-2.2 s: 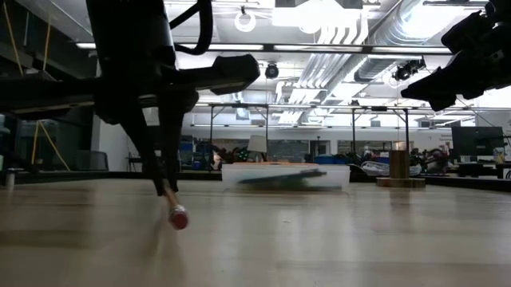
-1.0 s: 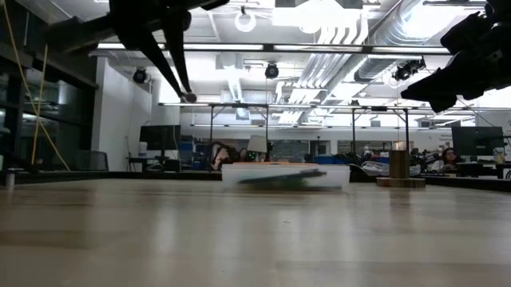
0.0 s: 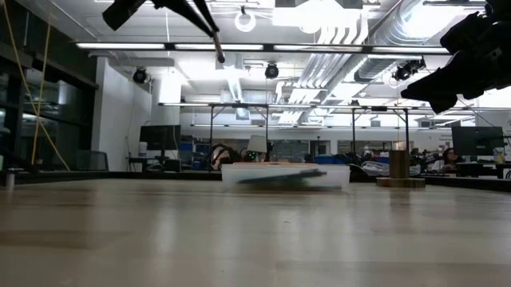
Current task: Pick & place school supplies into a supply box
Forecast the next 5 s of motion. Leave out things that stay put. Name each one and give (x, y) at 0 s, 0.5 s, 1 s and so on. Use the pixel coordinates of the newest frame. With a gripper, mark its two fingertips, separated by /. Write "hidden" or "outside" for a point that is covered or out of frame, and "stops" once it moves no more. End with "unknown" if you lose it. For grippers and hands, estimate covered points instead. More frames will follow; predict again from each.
orange pencil with eraser: (217, 44) hidden hidden hidden hidden hidden hidden hidden (249, 94) (250, 88) (251, 77)
robot's left gripper: (212, 34)/(215, 32) outside outside outside outside outside outside (300, 33)/(302, 30) (270, 80)/(272, 79) (250, 85)/(251, 84) (256, 70)/(256, 70)
robot's right gripper: (407, 92)/(404, 95) (407, 92)/(404, 95) (407, 92)/(404, 95) (407, 91)/(404, 95) (408, 91)/(404, 95) (408, 91)/(404, 95) (408, 91)/(404, 95) (408, 91)/(404, 95) (407, 92)/(403, 95) (401, 97)/(399, 100) (399, 99)/(398, 102)

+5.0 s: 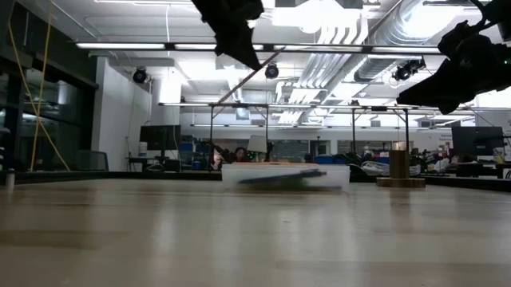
orange pencil with eraser: (251, 77) (263, 96) (274, 116) (284, 139) (288, 156) (274, 171) stops
translucent plastic supply box: (286, 177) (286, 177) (286, 177) (286, 177) (286, 177) (275, 177) stops
robot's left gripper: (256, 70)/(256, 70) (271, 84)/(271, 84) (279, 113)/(279, 113) (289, 134)/(289, 134) (290, 154)/(290, 153) (282, 173)/(282, 173) (284, 174)/(284, 174) (284, 174)/(284, 174) (293, 134)/(294, 133) (276, 89)/(279, 85) (266, 37)/(269, 29)

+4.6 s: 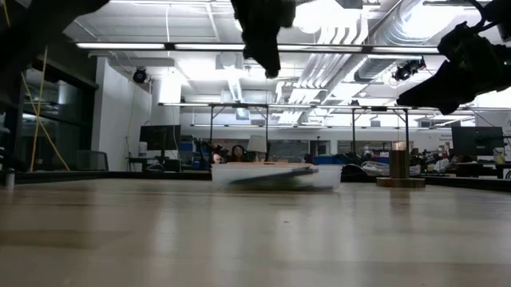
robot's left gripper: (273, 78)/(276, 73) (265, 28)/(267, 19) (260, 12)/outside (255, 33)/(256, 20) (230, 34)/(230, 21) (193, 27)/(190, 13) (164, 48)/(162, 35) (146, 57)/(144, 44) (142, 83)/(138, 71) (138, 82)/(132, 70) (128, 71)/(119, 59)
robot's right gripper: (400, 102)/(399, 105) (398, 97)/(397, 100) (398, 98)/(397, 101) (397, 100)/(397, 102) (397, 100)/(397, 103) (396, 99)/(397, 102) (397, 100)/(397, 103) (396, 100)/(397, 103) (397, 93)/(396, 97) (397, 90)/(396, 93) (396, 85)/(395, 89)

